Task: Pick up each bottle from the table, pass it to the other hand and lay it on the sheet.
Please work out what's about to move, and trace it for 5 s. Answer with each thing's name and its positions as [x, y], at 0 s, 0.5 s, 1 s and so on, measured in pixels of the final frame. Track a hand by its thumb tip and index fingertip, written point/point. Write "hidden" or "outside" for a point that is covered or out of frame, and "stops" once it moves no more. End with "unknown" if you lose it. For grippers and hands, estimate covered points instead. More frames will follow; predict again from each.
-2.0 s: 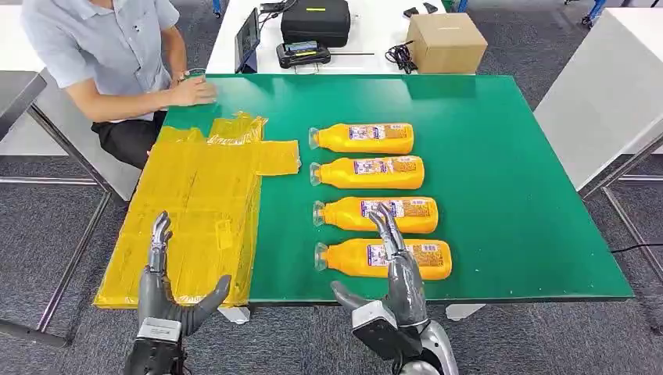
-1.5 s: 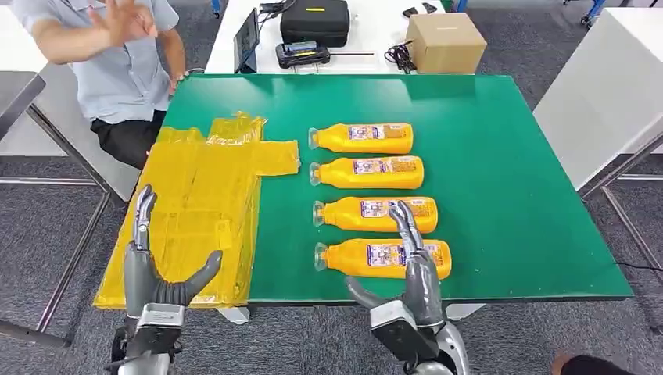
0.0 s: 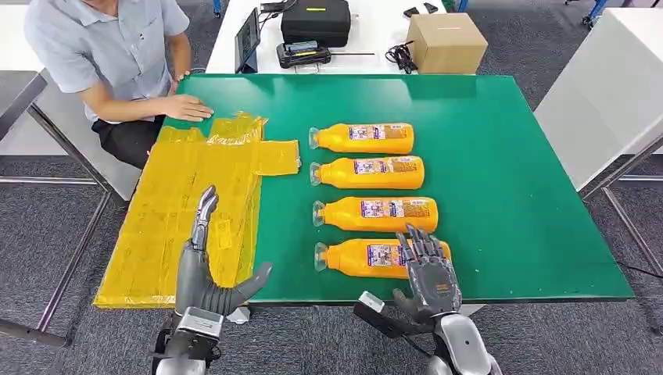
orange detergent bottle: [385, 259] [385, 259] [385, 259] [385, 259] [385, 259] [384, 256] [385, 256] [384, 257] [368, 253] [334, 237] [316, 238]
left robot hand: [268, 265]/[214, 187] [275, 268]/[223, 188] [279, 270]/[230, 189] [282, 271]/[234, 190] [284, 271]/[235, 190] [285, 272]/[237, 190] [284, 272]/[235, 190] [280, 270]/[233, 192] [270, 262]/[234, 207] [288, 271]/[264, 223] [296, 270]/[269, 225]
right robot hand: [396, 292]/[399, 234] [403, 293]/[401, 235] [401, 292]/[401, 234] [399, 288]/[400, 232] [398, 284]/[398, 227] [400, 282]/[396, 236] [401, 282]/[398, 237] [402, 284]/[399, 239] [397, 285]/[389, 238] [353, 272]/[357, 223] [339, 273]/[340, 227]

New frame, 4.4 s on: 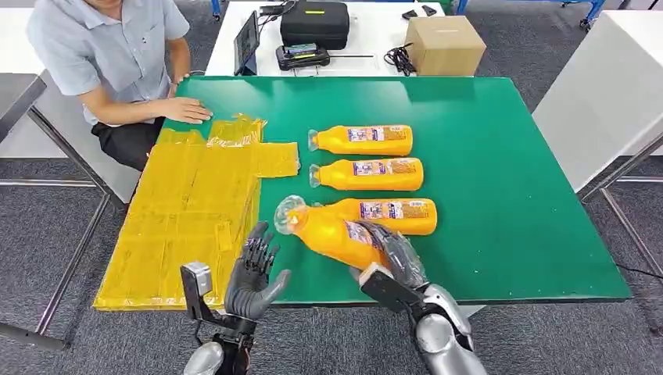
orange detergent bottle: [337, 237] [318, 238] [300, 239] [291, 239] [286, 239] [281, 239] [277, 240] [274, 241] [224, 227] [199, 230] [200, 227]
left robot hand: [287, 271]/[263, 223] [295, 271]/[268, 225] [303, 270]/[274, 227] [304, 267]/[276, 226] [303, 264]/[276, 223] [301, 260]/[276, 221] [294, 261]/[276, 218] [284, 263]/[276, 215] [238, 249]/[233, 201] [221, 248]/[215, 208] [221, 245]/[217, 203]
right robot hand: [355, 272]/[359, 223] [341, 273]/[342, 227] [326, 273]/[325, 231] [318, 273]/[317, 229] [314, 273]/[313, 223] [309, 273]/[310, 218] [315, 276]/[321, 216] [327, 279]/[339, 216] [326, 278]/[345, 215] [319, 274]/[338, 209] [316, 275]/[335, 211]

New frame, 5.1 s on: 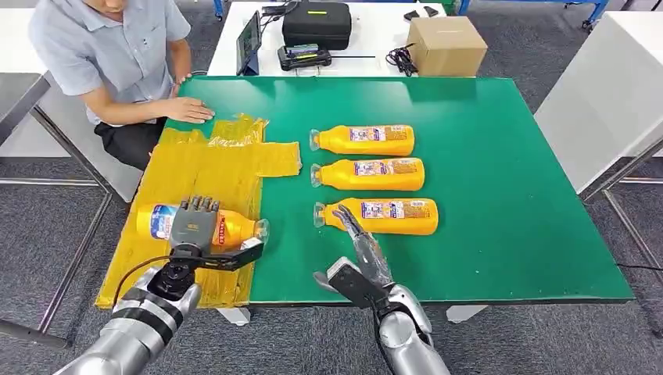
orange detergent bottle: [200, 226] [201, 224] [204, 216] [206, 213] [205, 213] [205, 213] [205, 213] [205, 213] [205, 213] [205, 213] [202, 198]
orange detergent bottle: [378, 215] [378, 215] [378, 215] [378, 215] [378, 215] [378, 215] [378, 215] [378, 215] [383, 238] [384, 247] [384, 247]
left robot hand: [222, 244]/[218, 202] [222, 240]/[215, 196] [231, 235]/[225, 188] [237, 232]/[231, 183] [242, 236]/[235, 184] [267, 252]/[277, 194] [285, 249]/[282, 183] [290, 252]/[252, 180] [292, 254]/[252, 181] [292, 255]/[252, 184] [290, 259]/[251, 187]
right robot hand: [316, 276]/[335, 211] [314, 272]/[333, 208] [312, 272]/[331, 206] [310, 273]/[325, 207] [309, 276]/[323, 209] [319, 279]/[341, 215] [328, 277]/[356, 212] [346, 254]/[383, 202] [353, 240]/[369, 181] [355, 243]/[357, 181] [353, 255]/[349, 195]
human hand on the left: [199, 102]/[215, 112] [199, 102]/[215, 112] [198, 101]/[215, 111] [198, 101]/[214, 111] [198, 101]/[214, 111] [198, 99]/[213, 110] [200, 98]/[214, 110] [246, 145]/[258, 161] [311, 211]/[310, 233] [288, 222]/[279, 241] [216, 193]/[207, 213]
human hand on the right: [180, 83]/[173, 97] [180, 83]/[173, 97] [180, 82]/[172, 97] [179, 82]/[172, 96] [179, 82]/[172, 96] [179, 81]/[171, 96] [114, 81]/[114, 101] [108, 136]/[109, 149] [117, 142]/[114, 156] [124, 143]/[120, 157] [126, 138]/[126, 152]

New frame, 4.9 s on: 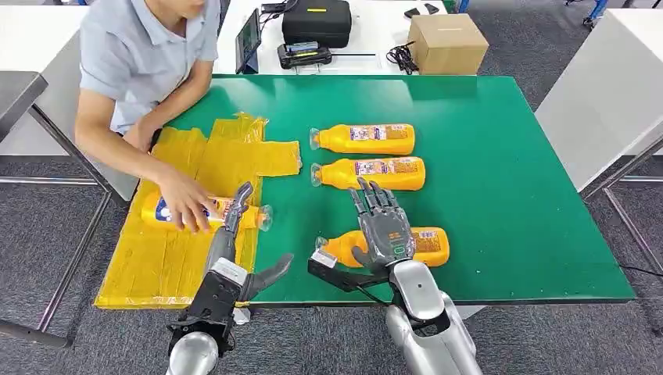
orange detergent bottle: [203, 212] [197, 140] [200, 122] stops
orange detergent bottle: [384, 247] [384, 247] [384, 247] [384, 246] [384, 246] [384, 245] [384, 244] [384, 244] [390, 243] [389, 243] [362, 238]
left robot hand: [290, 257]/[250, 185] [292, 265]/[256, 193] [290, 267]/[252, 196] [286, 266]/[247, 196] [282, 264]/[242, 197] [285, 267]/[247, 199] [288, 269]/[252, 201] [290, 269]/[256, 202] [293, 269]/[259, 203] [289, 262]/[255, 199] [285, 259]/[256, 207]
right robot hand: [354, 250]/[352, 191] [346, 274]/[338, 213] [379, 283]/[364, 226] [379, 280]/[376, 217] [379, 278]/[388, 208] [388, 276]/[391, 213] [393, 274]/[392, 216] [395, 270]/[391, 215] [399, 267]/[401, 220] [406, 267]/[405, 225] [388, 263]/[380, 221]
human hand on the left: [218, 208]/[208, 228] [210, 134]/[201, 151] [212, 94]/[208, 106] [188, 71]/[192, 75] [164, 48]/[176, 43] [167, 47]/[179, 43] stops
human hand on the right: [126, 139]/[125, 153] [125, 133]/[126, 149] [128, 124]/[129, 141] [127, 125]/[128, 141] [125, 125]/[127, 141] [121, 115]/[123, 130] [122, 113]/[125, 129] [124, 117]/[127, 133] stops

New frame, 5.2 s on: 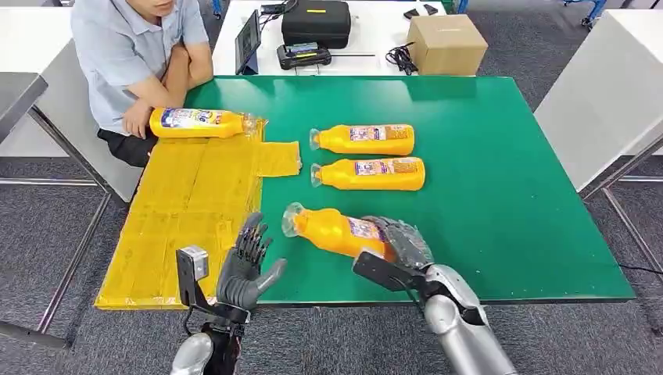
orange detergent bottle: [347, 235] [323, 221] [291, 219] [272, 223] [264, 231] [265, 232] [264, 232] [262, 231] [246, 229] [227, 218] [225, 228]
left robot hand: [284, 261]/[259, 214] [286, 264]/[264, 217] [285, 254]/[256, 211] [284, 247]/[253, 204] [287, 249]/[266, 198] [289, 251]/[270, 200] [288, 248]/[262, 205] [287, 245]/[253, 209] [272, 240]/[231, 209] [252, 233]/[210, 200] [242, 248]/[229, 204]
right robot hand: [374, 260]/[365, 219] [351, 247]/[344, 205] [321, 248]/[315, 204] [301, 253]/[295, 209] [291, 260]/[284, 220] [291, 262]/[285, 220] [286, 268]/[283, 220] [281, 274]/[282, 221] [280, 276]/[283, 208] [286, 267]/[292, 198] [291, 268]/[300, 201]

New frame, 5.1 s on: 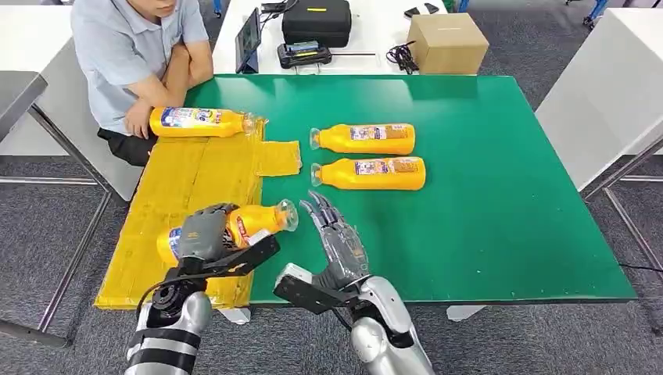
orange detergent bottle: [370, 173] [370, 173] [370, 173] [370, 173] [370, 173] [370, 173] [370, 173] [370, 173] [370, 173] [381, 233] [385, 241]
left robot hand: [240, 252]/[234, 206] [237, 255]/[235, 209] [236, 250]/[233, 202] [239, 246]/[233, 197] [239, 246]/[236, 194] [239, 246]/[238, 192] [242, 240]/[231, 182] [247, 229]/[216, 168] [252, 219]/[202, 154] [248, 237]/[199, 176] [266, 268]/[227, 200]
right robot hand: [292, 269]/[301, 202] [292, 267]/[299, 200] [292, 265]/[296, 198] [293, 264]/[296, 197] [292, 265]/[296, 198] [291, 265]/[296, 199] [302, 258]/[316, 191] [320, 245]/[349, 175] [338, 233]/[382, 160] [384, 229]/[450, 169] [426, 238]/[485, 184]
human hand on the left: [169, 49]/[180, 45] [169, 49]/[180, 45] [170, 50]/[182, 46] [172, 53]/[183, 48] [171, 52]/[183, 48] [171, 51]/[182, 47] [206, 71]/[217, 71] [264, 106]/[273, 113] [322, 140]/[330, 154] [351, 227]/[338, 246] [347, 222]/[349, 249]

